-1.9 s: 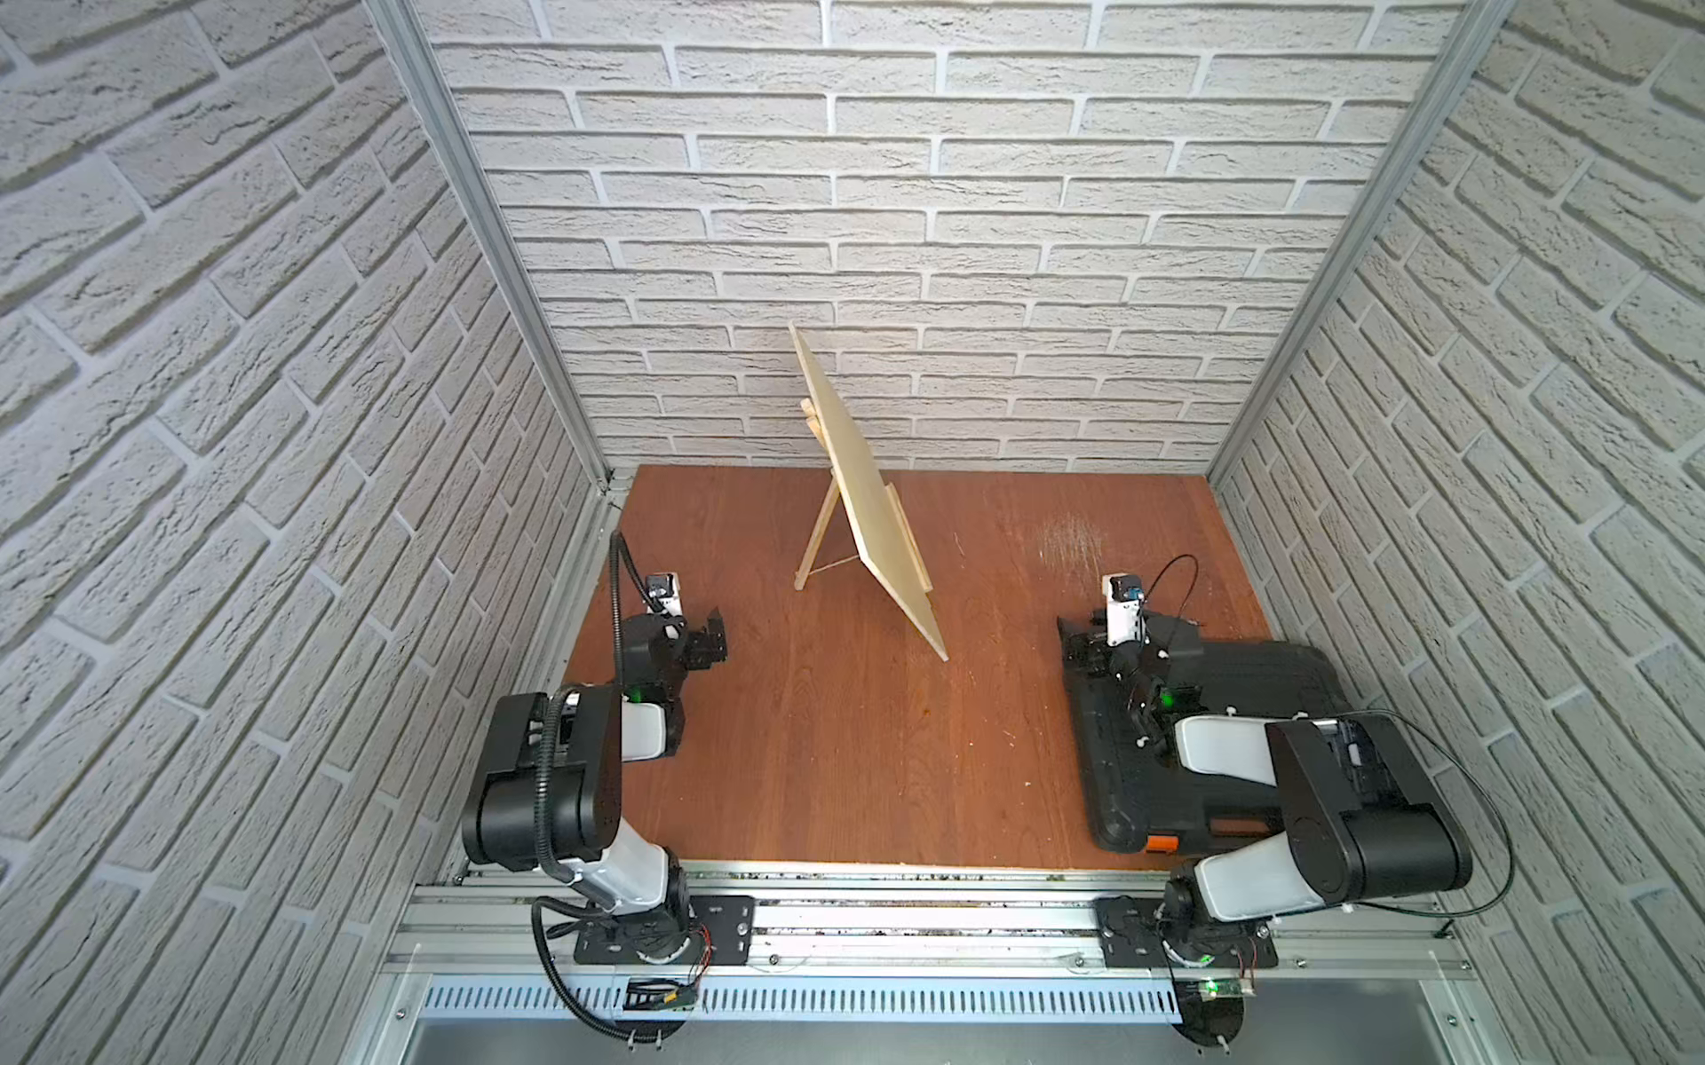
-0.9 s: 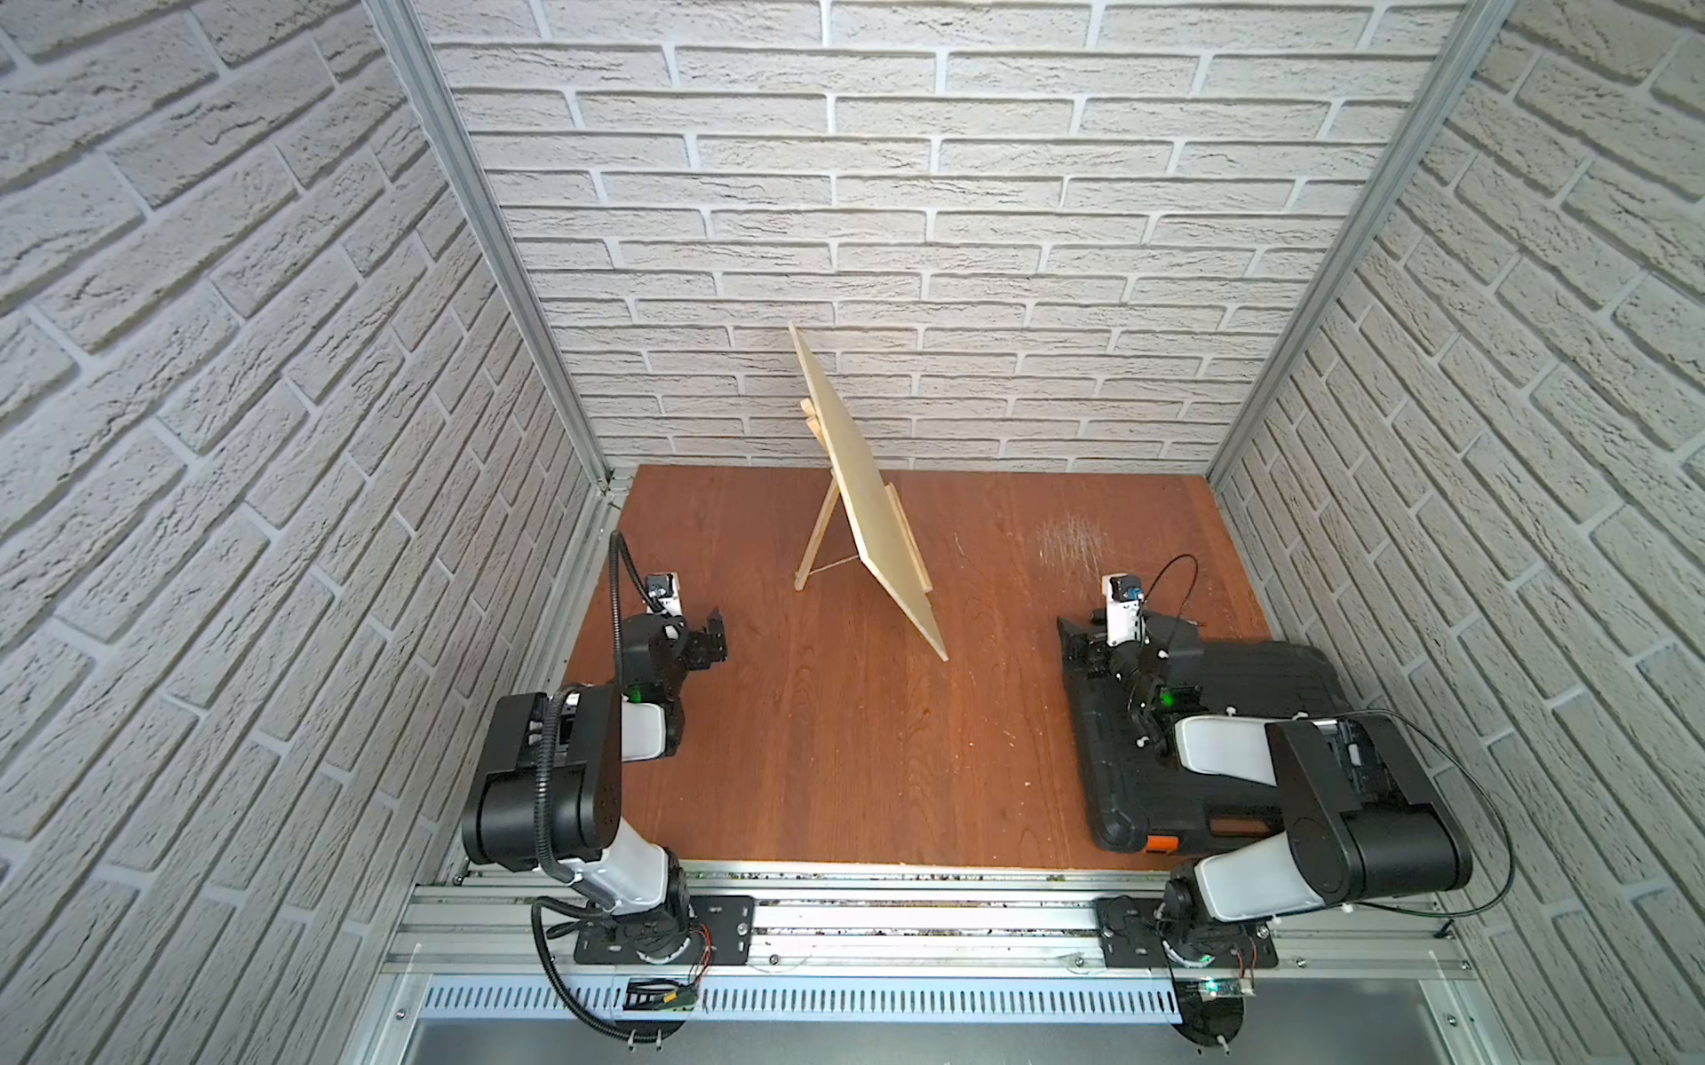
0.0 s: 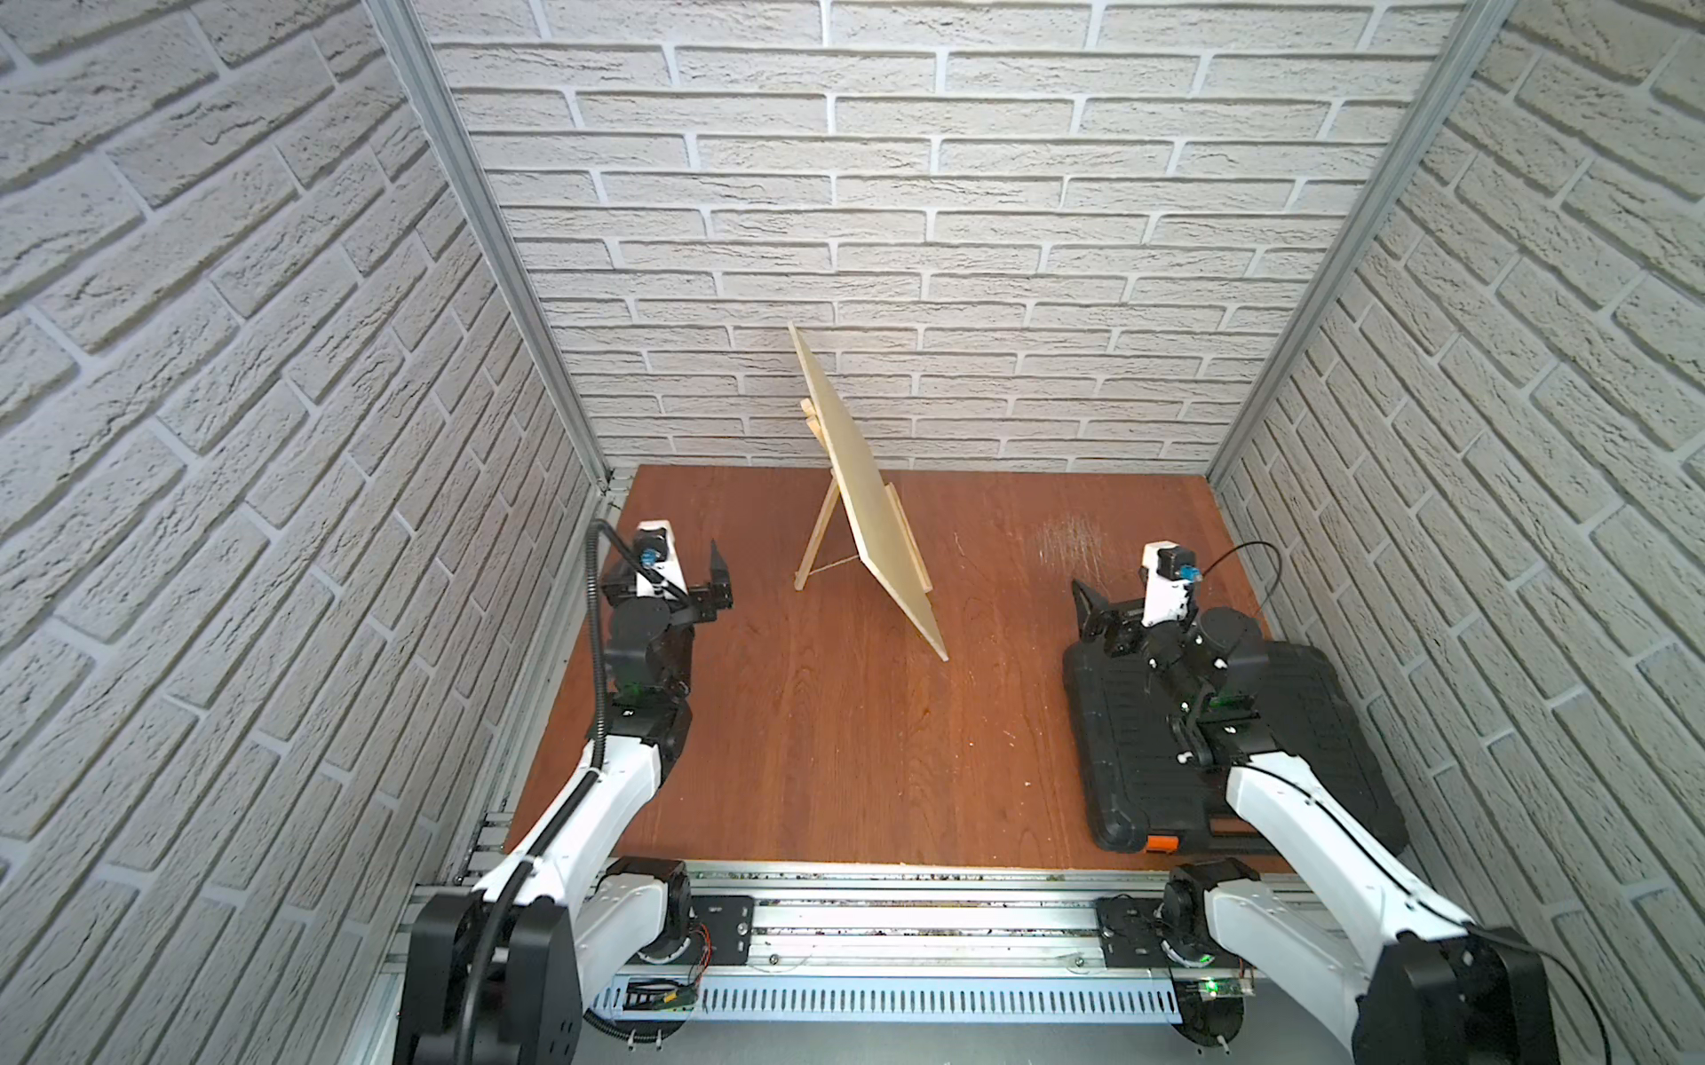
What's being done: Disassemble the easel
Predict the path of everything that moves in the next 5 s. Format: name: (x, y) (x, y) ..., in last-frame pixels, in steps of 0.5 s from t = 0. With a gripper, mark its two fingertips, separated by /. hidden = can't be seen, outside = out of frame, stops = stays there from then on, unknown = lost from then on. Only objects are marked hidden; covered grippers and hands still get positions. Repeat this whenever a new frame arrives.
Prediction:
light plywood board: (869, 493) (869, 493) (869, 493) (869, 493) (869, 493) (865, 491) (852, 479) (859, 479) (877, 481) (929, 456) (1066, 498)
robot's left gripper: (635, 550)/(709, 543) (595, 575)/(652, 534) (663, 583)/(722, 548) (682, 593)/(738, 558) (692, 593)/(745, 558) stops
robot's right gripper: (1073, 582)/(1136, 571) (1073, 554)/(1094, 552) (928, 664)/(969, 626) (844, 620)/(894, 585) (845, 566)/(888, 543) (859, 552)/(886, 538) (877, 535)/(884, 533) (879, 537)/(885, 533) (905, 523)/(912, 520) (959, 510)/(966, 508) (1114, 532)/(1122, 532)

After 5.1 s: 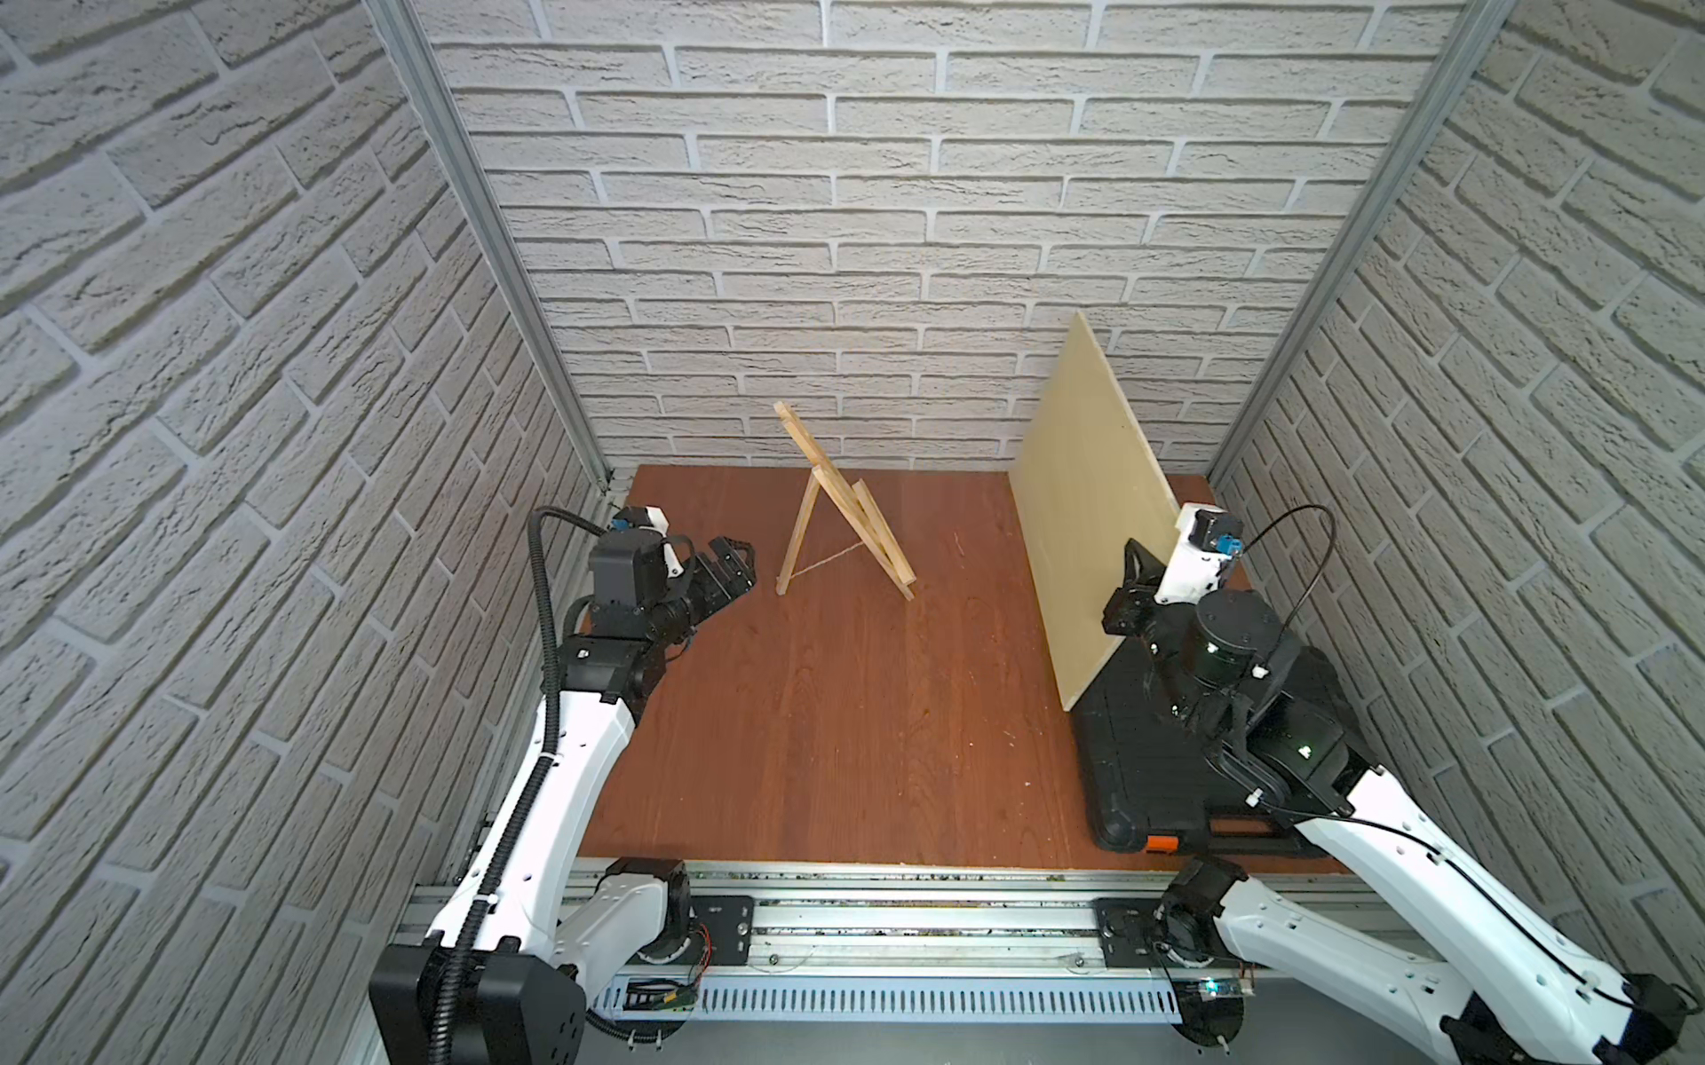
light plywood board: (1087, 506) (1078, 568) (1041, 576) (993, 586) (949, 594) (932, 596) (948, 612) (943, 623) (936, 632) (935, 641) (942, 654)
small wooden easel: (839, 506) (839, 506) (837, 505) (822, 502) (796, 497) (781, 490) stops
robot's left gripper: (702, 585)/(752, 549) (701, 583)/(751, 547) (698, 583)/(749, 547) (692, 585)/(743, 548) (668, 586)/(720, 546) stops
robot's right gripper: (1128, 541)/(1135, 542) (1137, 588)/(1143, 591) (1092, 601)/(1097, 604) (1052, 620)/(1056, 622) (1001, 631)/(1005, 634) (987, 635)/(990, 639) (1009, 652)/(1012, 656) (1008, 669)/(1010, 674) (993, 689)/(999, 701) (982, 711)/(993, 731) (991, 745)/(1014, 775)

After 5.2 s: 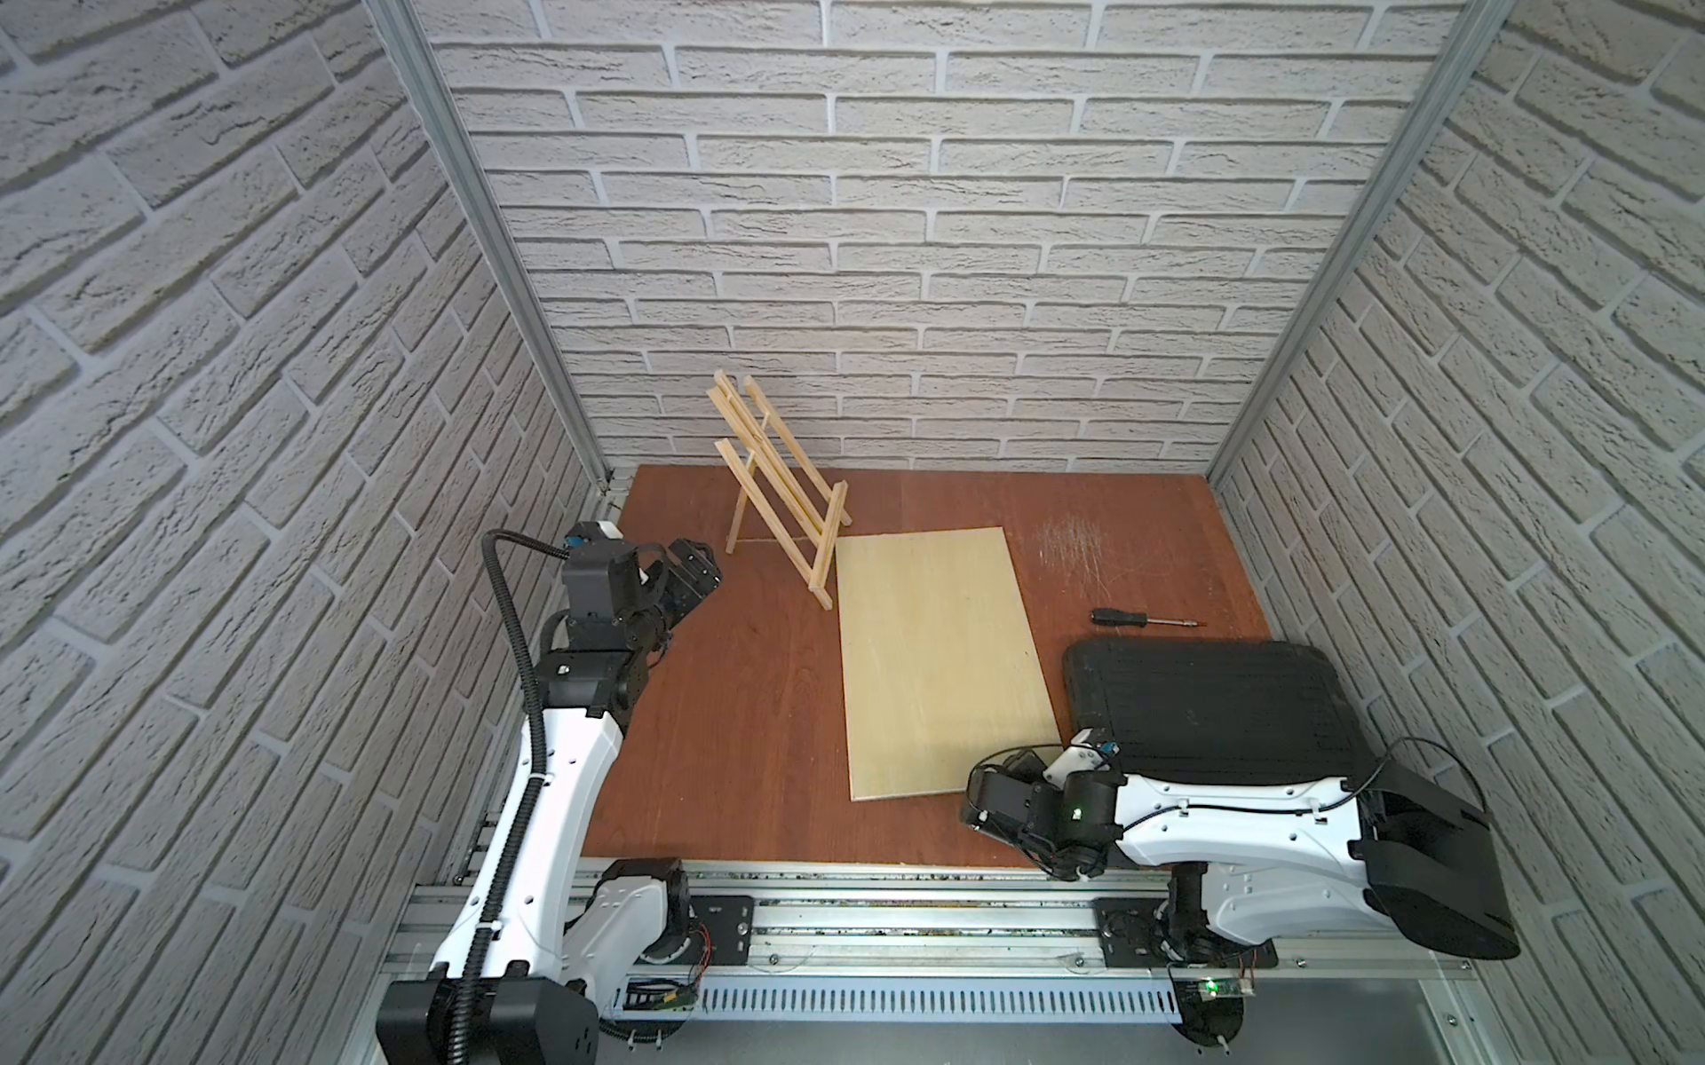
robot's left gripper: (660, 595)/(708, 549) (660, 595)/(708, 549) (664, 594)/(712, 549) (658, 591)/(708, 548) (657, 590)/(706, 546) (658, 590)/(706, 546) (657, 594)/(705, 549) (653, 599)/(700, 552) (641, 601)/(688, 553) (615, 605)/(658, 557) (616, 607)/(654, 561)
robot's right gripper: (1009, 761)/(1038, 793) (995, 733)/(1028, 762) (968, 655)/(1014, 671) (848, 585)/(906, 567) (757, 537)/(799, 510) (747, 536)/(775, 514) (761, 508)/(784, 489) (753, 524)/(767, 511) (749, 521)/(754, 515) (740, 533)/(743, 527) (745, 538)/(747, 533)

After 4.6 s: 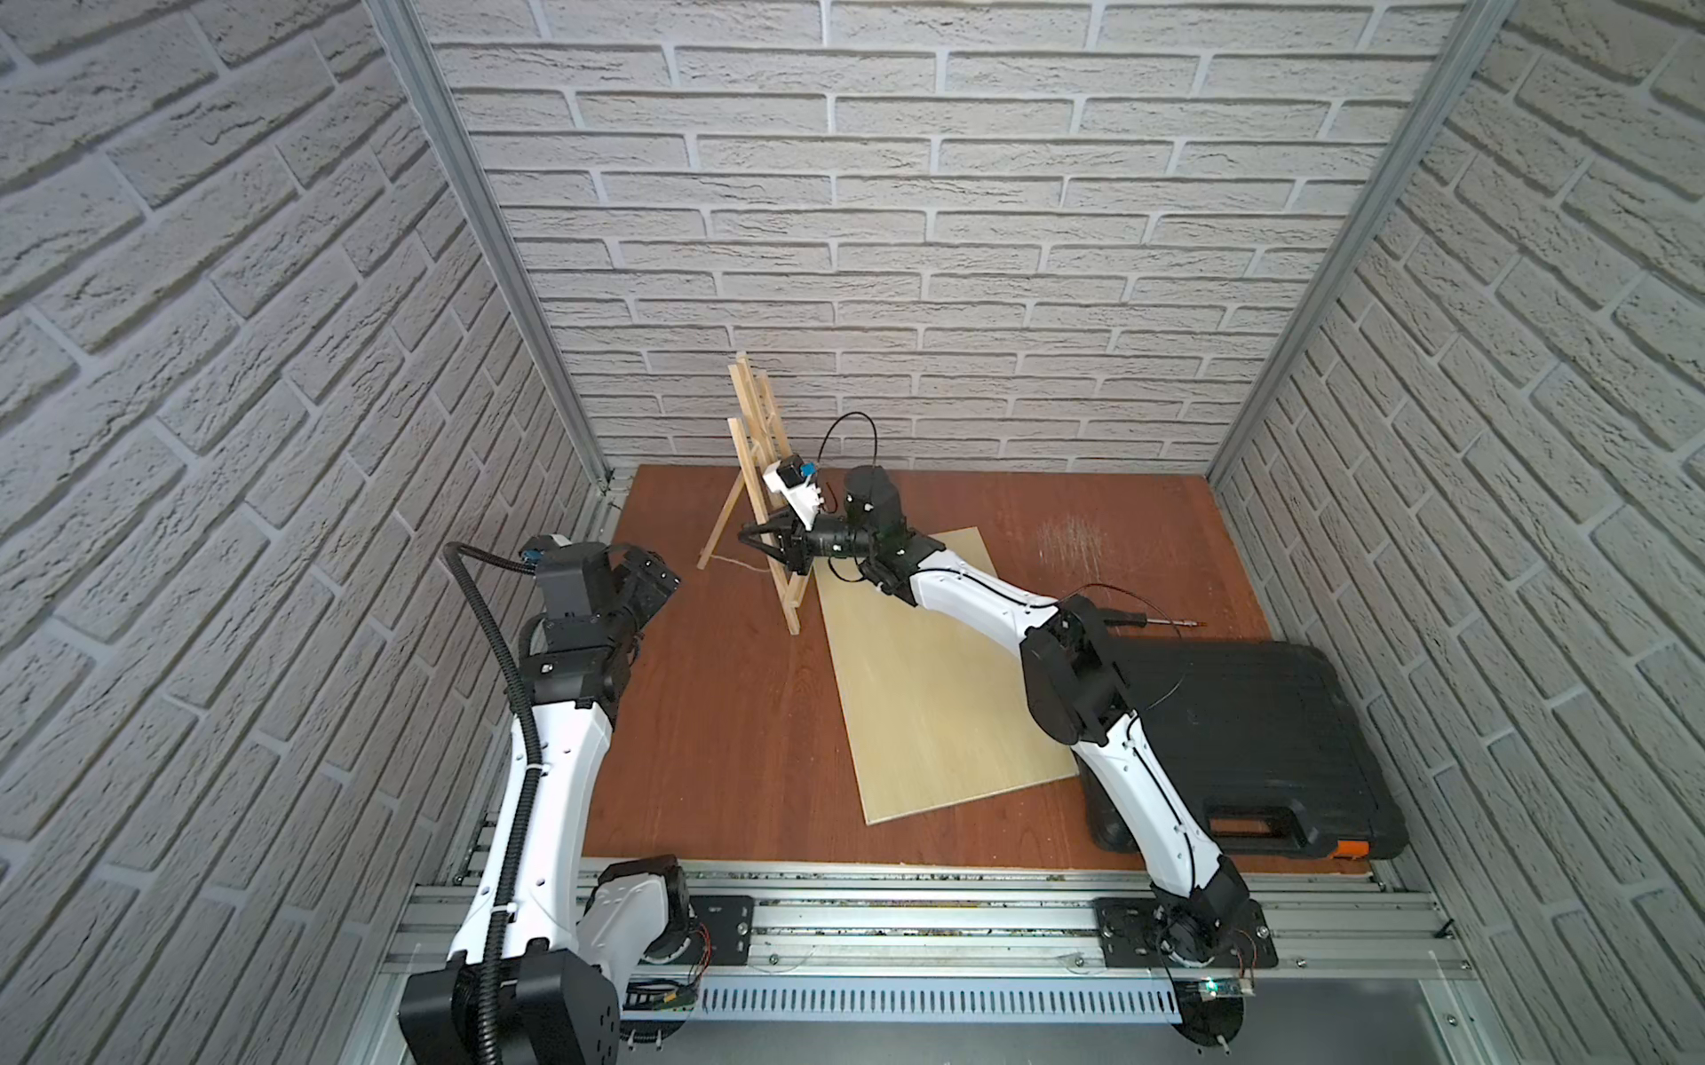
small wooden easel: (770, 495) (773, 514) (773, 514) (807, 488) (814, 483) (793, 508) (753, 523) stops
robot's left gripper: (613, 605)/(655, 558) (617, 607)/(654, 561) (617, 608)/(655, 561) (619, 608)/(656, 560) (620, 608)/(657, 560) (626, 609)/(660, 567) (642, 601)/(659, 579) (678, 593)/(683, 586) (718, 605)/(722, 600) (725, 611)/(734, 602) (645, 606)/(675, 568)
robot's right gripper: (739, 534)/(742, 528) (746, 544)/(749, 539) (749, 539)/(751, 535) (786, 509)/(789, 505) (787, 507)/(790, 503) (767, 535)/(769, 531) (740, 554)/(737, 550) (725, 553)/(722, 550) stops

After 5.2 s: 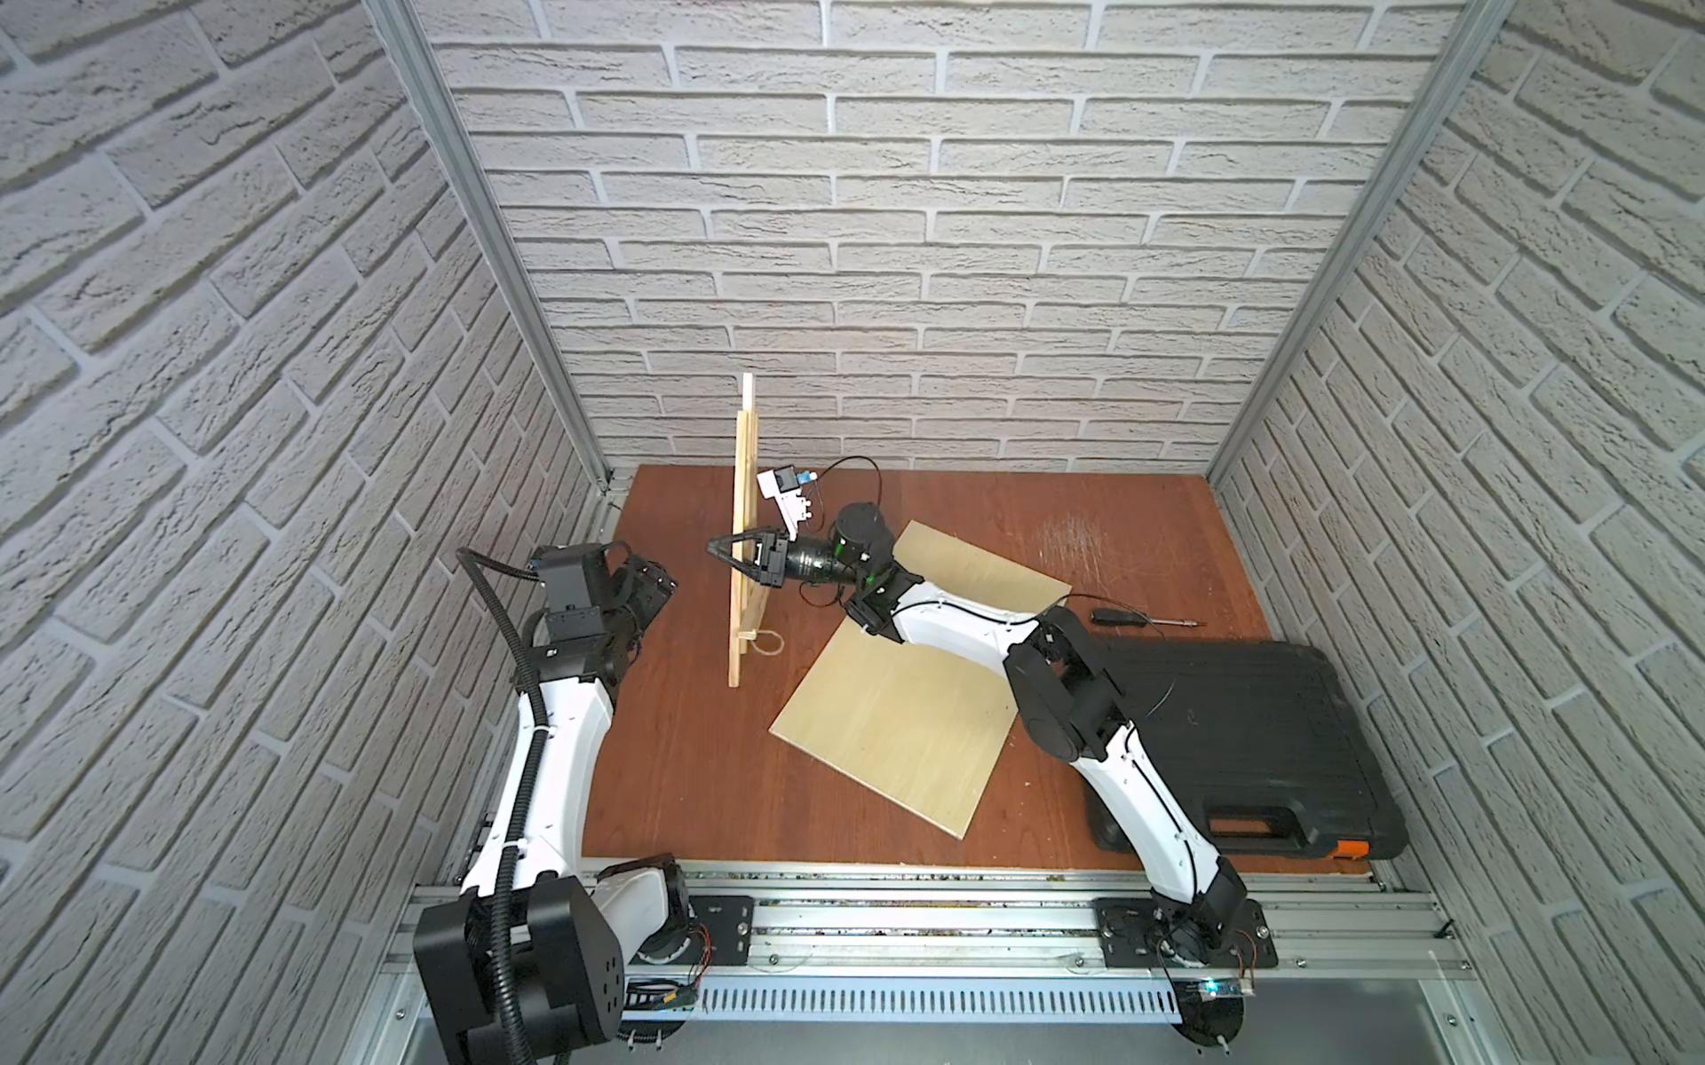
small wooden easel: (749, 532) (753, 526) (746, 530) (741, 535) (732, 546) (705, 539) (683, 528) (711, 531) (731, 546) (741, 561) (741, 564)
robot's left gripper: (629, 611)/(660, 568) (628, 596)/(666, 547) (666, 530)/(694, 500) (668, 490)/(691, 465) (668, 486)/(675, 480) (621, 496)/(626, 491) (602, 502)/(605, 496) (637, 530)/(639, 524) (649, 562)/(650, 555) (657, 626)/(666, 590) (661, 630)/(678, 575)
robot's right gripper: (712, 542)/(714, 540) (712, 550)/(717, 546) (710, 570)/(715, 564) (707, 581)/(711, 574) (705, 592)/(709, 586) (706, 612)/(723, 587) (797, 566)/(822, 547) (877, 606)/(910, 585) (905, 659)/(937, 642) stops

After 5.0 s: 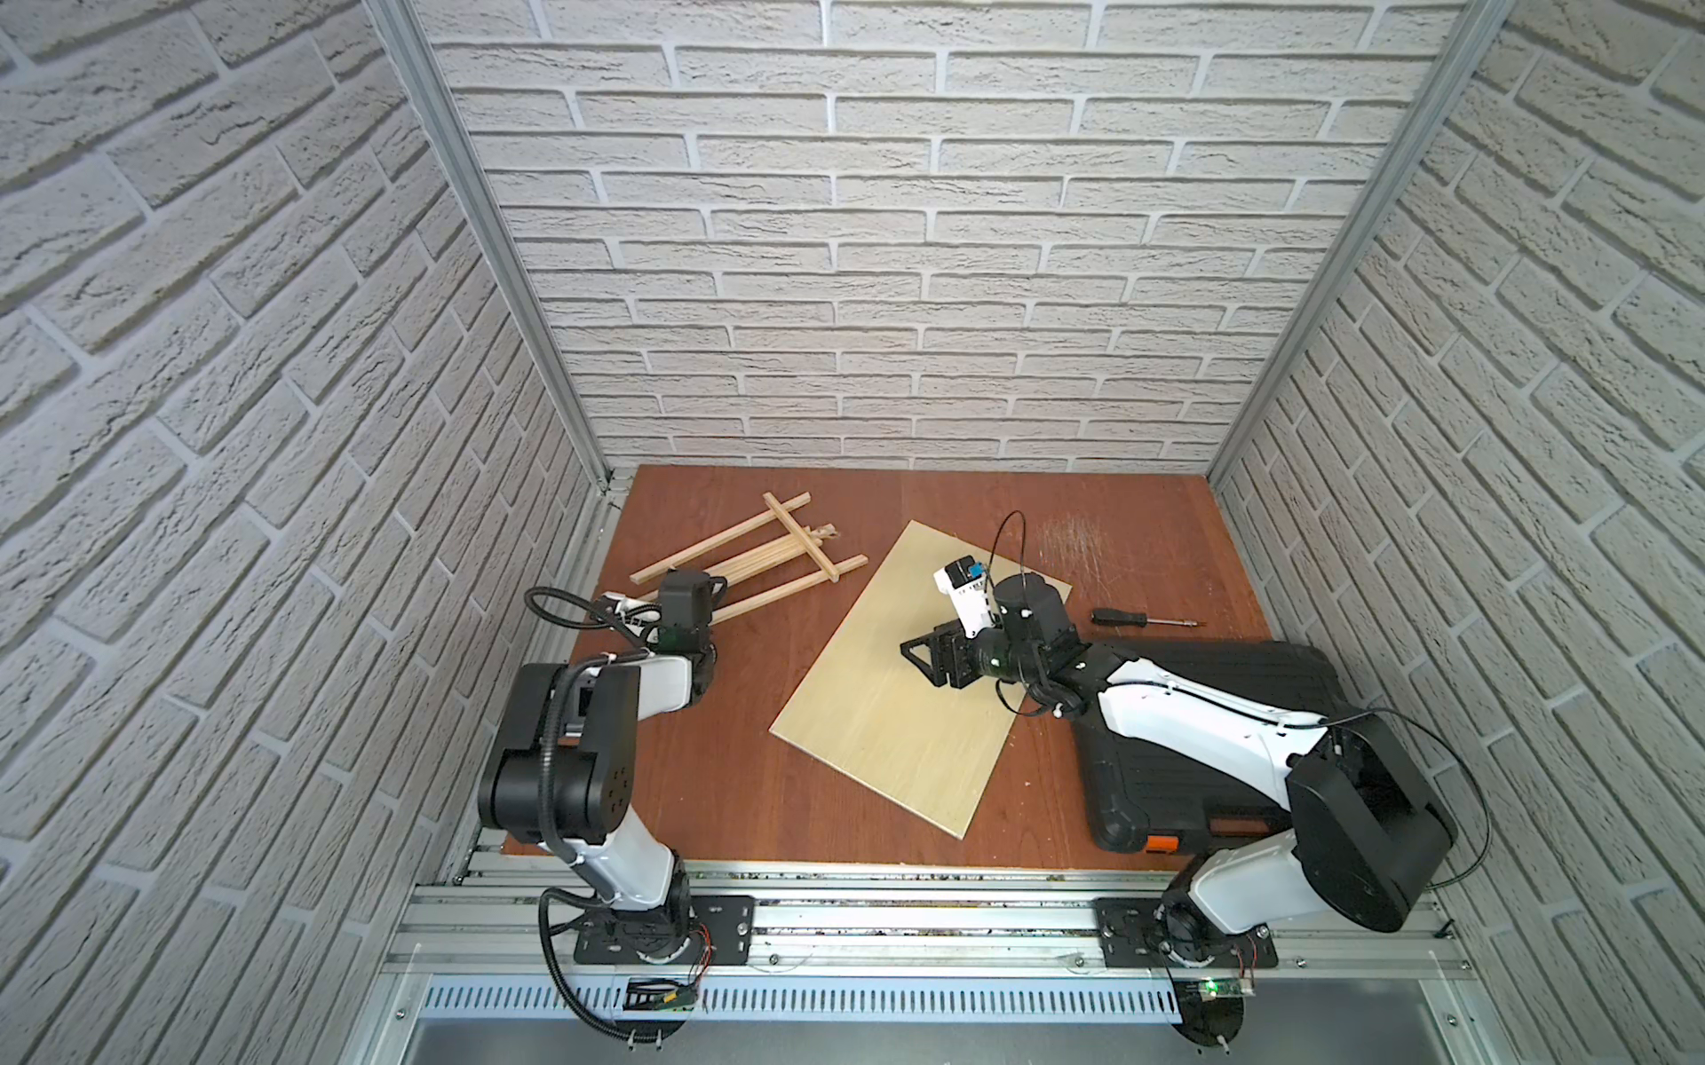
robot's left gripper: (661, 630)/(679, 575) (658, 633)/(681, 577) (648, 586)/(683, 533) (686, 491)/(760, 467) (561, 481)/(637, 445) (577, 602)/(637, 568) (590, 639)/(651, 610) (636, 633)/(700, 621) stops
robot's right gripper: (903, 648)/(934, 633) (907, 642)/(939, 628) (936, 633)/(973, 620) (1054, 602)/(1120, 614) (1105, 530)/(1175, 550) (1082, 584)/(1150, 577) (1076, 623)/(1140, 613) (1063, 640)/(1126, 629) (1059, 627)/(1121, 618) stops

